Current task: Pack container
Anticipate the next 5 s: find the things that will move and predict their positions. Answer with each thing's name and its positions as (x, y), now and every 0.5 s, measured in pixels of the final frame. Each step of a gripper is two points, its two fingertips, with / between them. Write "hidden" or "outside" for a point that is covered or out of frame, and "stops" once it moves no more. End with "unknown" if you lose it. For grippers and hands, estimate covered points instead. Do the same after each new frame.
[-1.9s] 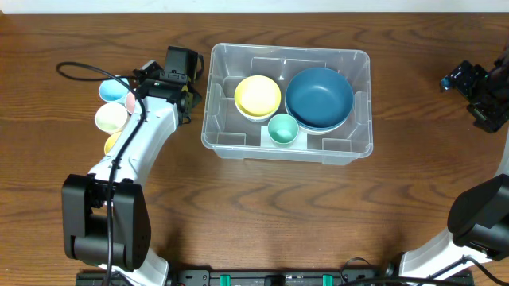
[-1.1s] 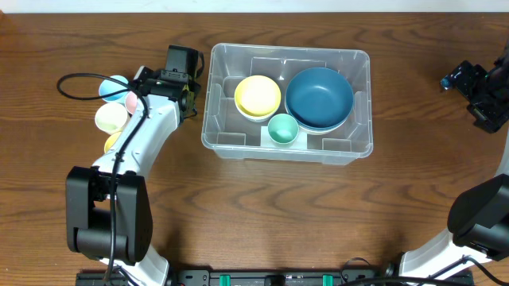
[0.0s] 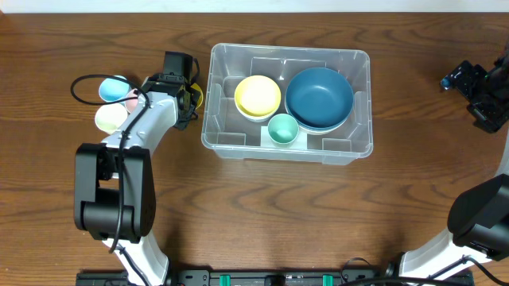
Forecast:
yellow cup: (188, 96) (173, 68) (221, 91) (266, 115) (273, 118) (277, 123) (282, 126) stops
robot's left gripper: (182, 109)/(182, 108) (165, 77)/(165, 76) (205, 86)/(206, 85) (254, 113)/(255, 113) (258, 115)/(259, 115) (262, 120)/(263, 120) (257, 118)/(268, 121) (215, 95)/(227, 94) (149, 84)/(162, 80) (147, 100)/(160, 97) (149, 109)/(158, 107)

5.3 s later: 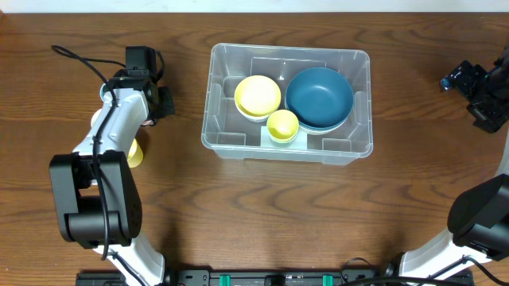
pink cup: (143, 108) hidden hidden hidden hidden (283, 124) stops
robot's left gripper: (154, 109)/(154, 108) (155, 90)/(156, 90) (235, 107)/(236, 107) (277, 128)/(278, 129) (283, 124)/(284, 124) (277, 118)/(294, 130) (241, 104)/(262, 112) (119, 114)/(143, 108) (133, 148)/(152, 141) (131, 148)/(149, 141) (136, 146)/(143, 142)

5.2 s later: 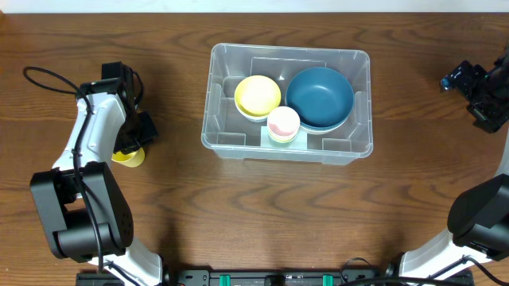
yellow cup: (126, 149) (138, 140) (180, 102) (217, 98) (234, 118) (233, 121) (232, 124) (235, 126) (238, 129) stops
robot's left gripper: (136, 148)/(144, 145) (144, 147)/(145, 147) (183, 90)/(184, 90) (240, 95)/(241, 95) (245, 117)/(246, 118) (242, 125)/(242, 125) (244, 127)/(245, 127) (246, 130)/(246, 130) (246, 133)/(247, 133) (242, 132)/(253, 136) (239, 131)/(249, 135)

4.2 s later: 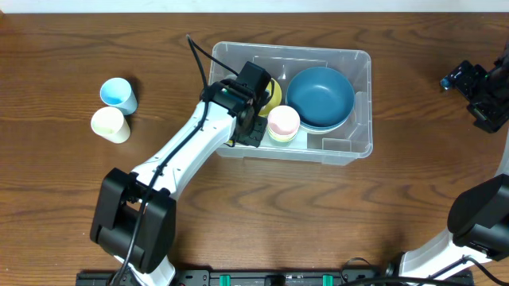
robot's left gripper: (247, 134)/(247, 135) (242, 132)/(253, 136) (231, 109)/(243, 113) (129, 71)/(146, 69) (122, 73)/(138, 72) (123, 89)/(138, 88) (124, 99)/(135, 98) (134, 99)/(135, 99) (164, 57)/(164, 57) (224, 83)/(225, 84) (246, 110)/(246, 110)

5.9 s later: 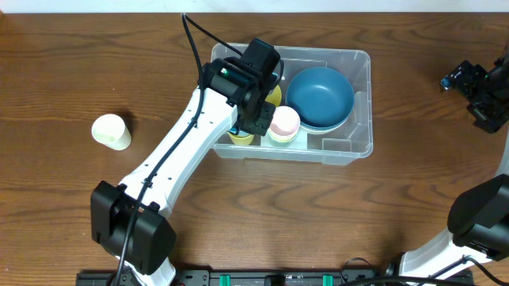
cream white cup: (111, 132) (111, 132) (111, 132) (111, 132) (115, 133) (118, 135) (142, 83) hidden hidden (241, 119) (242, 124)
robot's left gripper: (253, 123)/(253, 123) (241, 119)/(254, 124) (142, 92)/(157, 89) (111, 112)/(124, 108) (121, 127)/(132, 123) (132, 130)/(132, 130) (155, 77)/(156, 77) (233, 89)/(234, 89) (247, 110)/(247, 111) (247, 122)/(248, 122) (238, 119)/(258, 125)

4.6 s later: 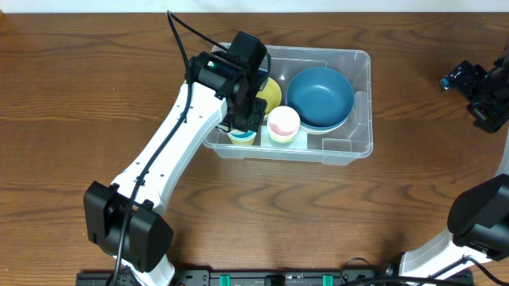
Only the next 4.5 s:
robot's left gripper: (247, 123)/(248, 123) (237, 119)/(257, 126) (163, 113)/(209, 116) (139, 133)/(189, 134) (105, 130)/(161, 128) (95, 128)/(150, 127) (130, 150)/(174, 150) (138, 159)/(180, 160) stops

